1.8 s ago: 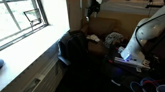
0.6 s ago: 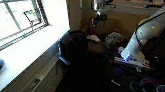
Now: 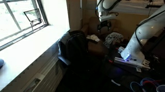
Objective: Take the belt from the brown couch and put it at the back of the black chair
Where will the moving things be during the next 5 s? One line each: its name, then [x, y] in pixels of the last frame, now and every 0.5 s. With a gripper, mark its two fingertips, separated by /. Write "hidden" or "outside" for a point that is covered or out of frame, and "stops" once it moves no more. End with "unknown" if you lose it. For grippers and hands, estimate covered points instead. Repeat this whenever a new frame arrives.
gripper: [108, 31]/[100, 33] [116, 33]/[109, 33] [116, 32]/[109, 32] [126, 30]/[120, 29] [124, 29]/[119, 27] [124, 23]/[122, 21] [122, 24]/[120, 22] [116, 27]/[116, 24] [112, 30]/[113, 29] [111, 34]/[112, 31] [111, 36]/[113, 34]

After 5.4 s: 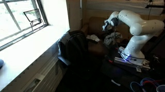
dark leather belt: [110, 36] [110, 36] [110, 36] [110, 36] [110, 36] [110, 35] [108, 32] [101, 27] [95, 19] [93, 14] [91, 12]
grey garment: [112, 39] [107, 41] [105, 42] stops
gripper: [110, 36]/[112, 33] [109, 31]/[109, 28] [111, 32]/[111, 29] [112, 33]/[113, 30] [112, 32]/[113, 31] [112, 31]/[112, 31] [106, 28]/[106, 27] [100, 18]/[100, 18] [96, 8]/[96, 8] [94, 8]/[94, 8] outside

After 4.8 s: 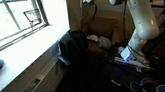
dark leather belt: [91, 13] [90, 12] [88, 10] [84, 11] [84, 13] [80, 20] [77, 23] [78, 25] [77, 30] [81, 38] [86, 46]
gripper: [93, 4]/[93, 4] outside outside [83, 1]/[82, 1] [83, 1]/[83, 0] [78, 12]/[78, 12] [76, 12]/[76, 12] [77, 14]/[77, 14] [77, 19]/[76, 19] [79, 23]/[79, 23] [88, 35]/[88, 35]

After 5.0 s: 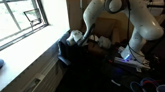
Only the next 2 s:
dark leather belt: [86, 46] [86, 47] [86, 49] stops
gripper: [88, 35]/[88, 35] [90, 36]/[90, 36] [88, 40]/[85, 40] [89, 41]/[84, 41] [91, 39]/[86, 39]

